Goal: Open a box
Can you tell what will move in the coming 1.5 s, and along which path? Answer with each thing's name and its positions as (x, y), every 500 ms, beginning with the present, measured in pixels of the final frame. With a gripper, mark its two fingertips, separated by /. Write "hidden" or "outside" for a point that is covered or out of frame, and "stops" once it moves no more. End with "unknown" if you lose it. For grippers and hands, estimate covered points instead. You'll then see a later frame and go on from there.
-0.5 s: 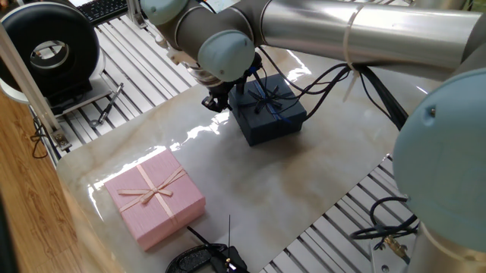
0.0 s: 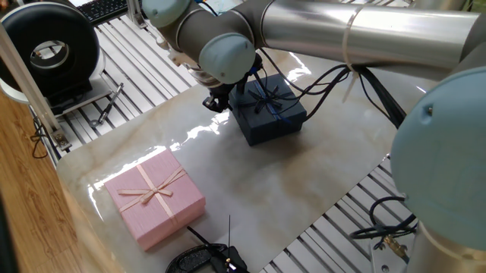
dark blue gift box: (267, 109) (271, 107) (275, 105) (276, 105)
gripper: (229, 107)/(242, 93) (234, 104)/(245, 91) (240, 98)/(249, 86) (241, 95)/(247, 87)

